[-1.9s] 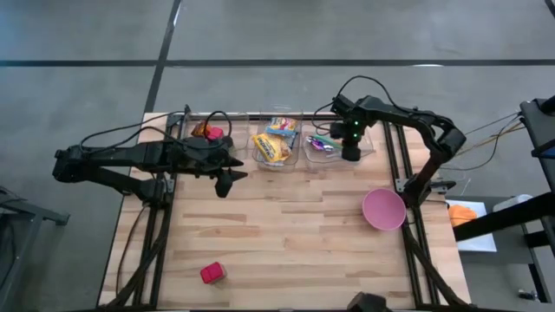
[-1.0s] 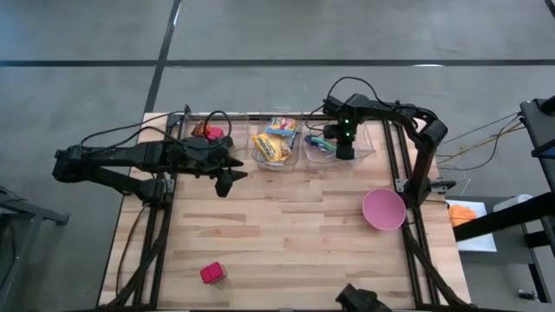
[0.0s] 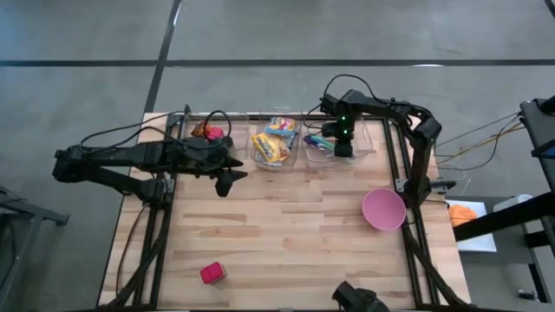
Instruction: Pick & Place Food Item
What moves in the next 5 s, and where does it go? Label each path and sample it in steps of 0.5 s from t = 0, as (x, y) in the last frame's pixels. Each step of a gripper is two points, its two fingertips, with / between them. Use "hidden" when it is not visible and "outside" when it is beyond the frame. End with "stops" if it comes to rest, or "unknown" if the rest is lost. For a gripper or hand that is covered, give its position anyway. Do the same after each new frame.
robot's left gripper: (243, 164)/(248, 174) (243, 164)/(248, 174) (243, 164)/(248, 174) (243, 166)/(247, 175) (236, 178)/(239, 188) (213, 222)/(213, 235) (201, 252)/(201, 266) (210, 263)/(215, 275) (213, 265)/(218, 277) (214, 263)/(218, 276) (213, 258)/(218, 271)
robot's right gripper: (340, 152)/(340, 152) (341, 152)/(341, 151) (340, 154)/(341, 147) (341, 153)/(343, 145) (341, 145)/(343, 136) (343, 144)/(347, 136) (340, 151)/(345, 143) (348, 156)/(351, 147) (356, 155)/(360, 146) stops

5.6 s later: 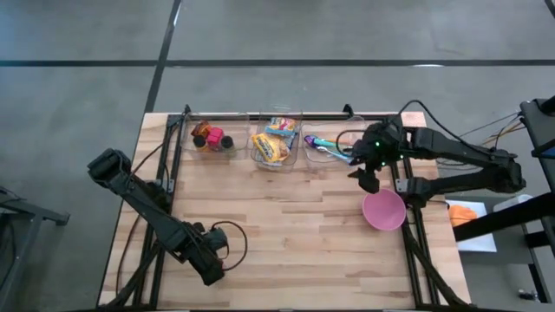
clear jar with red lid: hidden hidden hidden hidden hidden hidden (206, 250) (207, 247) hidden (231, 233) (257, 195)
robot's left gripper: (211, 251)/(216, 263) (211, 235)/(218, 246) (204, 239)/(215, 244) (188, 266)/(202, 267) (198, 262)/(212, 263) (195, 259)/(208, 260) (193, 257)/(206, 258) (196, 255)/(209, 256) (202, 255)/(211, 256) (230, 230)/(237, 232) (260, 190)/(266, 195)
robot's right gripper: (349, 176)/(350, 165) (347, 183)/(348, 173) (347, 186)/(348, 176) (347, 183)/(348, 172) (347, 183)/(347, 172) (347, 183)/(347, 172) (347, 183)/(347, 172) (347, 184)/(347, 173) (347, 184)/(347, 173) (332, 188)/(332, 179) (319, 188)/(318, 180)

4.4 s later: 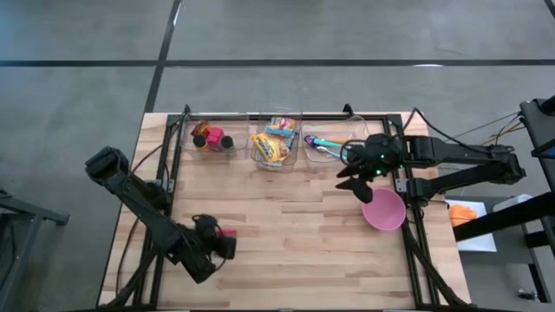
clear jar with red lid: (225, 242) (254, 199) (270, 177) (278, 164) (276, 167) (277, 167) (277, 166) (277, 165) (277, 163) (277, 163) (278, 171)
robot's left gripper: (223, 241)/(231, 243) (252, 196)/(258, 201) (275, 168)/(279, 175) (282, 158)/(282, 166) (281, 163)/(279, 172) (282, 158)/(280, 167) (282, 158)/(280, 167) (282, 157)/(280, 166) (282, 158)/(280, 167) (282, 158)/(280, 167) (282, 157)/(279, 172)
robot's right gripper: (337, 188)/(338, 178) (321, 187)/(320, 179) (315, 180)/(314, 172) (295, 175)/(296, 167) (283, 179)/(284, 168) (288, 179)/(289, 168) (286, 183)/(287, 171) (285, 181)/(287, 163) (279, 177)/(282, 159) (276, 175)/(278, 164) (278, 180)/(279, 169)

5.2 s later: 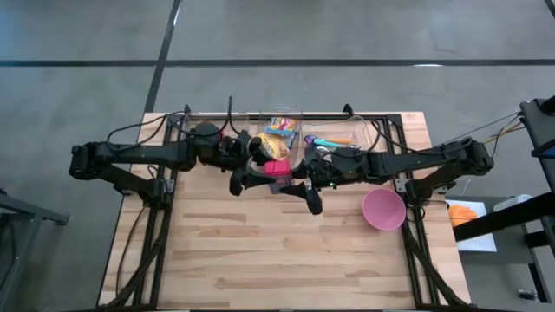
clear jar with red lid: (278, 176) (283, 192) (281, 196) (274, 201) (269, 201) (267, 199) (267, 199) (267, 199) (268, 199) (269, 198) (265, 193)
robot's left gripper: (282, 164)/(276, 179) (272, 174)/(269, 190) (270, 179)/(265, 195) (266, 182)/(262, 198) (263, 189)/(258, 205) (264, 192)/(260, 207) (263, 194)/(260, 208) (263, 195)/(261, 205) (264, 196)/(262, 206) (264, 196)/(263, 205) (260, 192)/(259, 200)
robot's right gripper: (280, 189)/(281, 178) (289, 203)/(288, 192) (288, 207)/(286, 197) (282, 214)/(280, 204) (275, 213)/(274, 203) (272, 209)/(271, 199) (273, 211)/(272, 201) (274, 212)/(273, 203) (274, 213)/(273, 203) (274, 217)/(272, 199) (278, 207)/(280, 189)

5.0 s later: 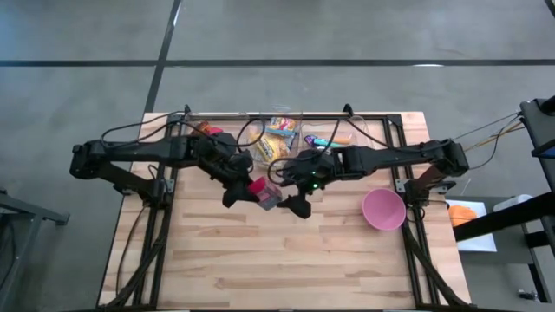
clear jar with red lid: (265, 193) (254, 163) (238, 127) (236, 117) (234, 123) (233, 130) (232, 135) stops
robot's left gripper: (260, 192)/(259, 200) (248, 165)/(252, 171) (229, 130)/(237, 132) (229, 117)/(238, 119) (228, 123)/(238, 125) (230, 128)/(240, 130) (230, 135)/(240, 137) (229, 138)/(239, 141) (227, 138)/(240, 141) (227, 138)/(241, 141) (227, 127)/(240, 130)
robot's right gripper: (278, 207)/(280, 189) (290, 190)/(295, 171) (294, 190)/(298, 170) (296, 191)/(301, 172) stops

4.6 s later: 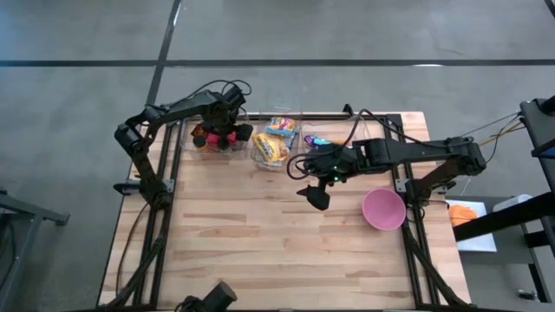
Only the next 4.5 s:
robot's left gripper: (227, 138)/(241, 141) (226, 124)/(239, 127) (244, 130)/(251, 139) (241, 151)/(240, 163) (236, 163)/(237, 177) (236, 174)/(236, 190) (224, 171)/(224, 186) (223, 176)/(224, 191) stops
robot's right gripper: (298, 193)/(303, 174) (299, 190)/(304, 171) (312, 158)/(319, 140) (324, 160)/(324, 144) (337, 170)/(337, 152) (347, 173)/(344, 156) (351, 179)/(346, 161) (350, 185)/(345, 166) (352, 189)/(346, 170) (350, 192)/(344, 172)

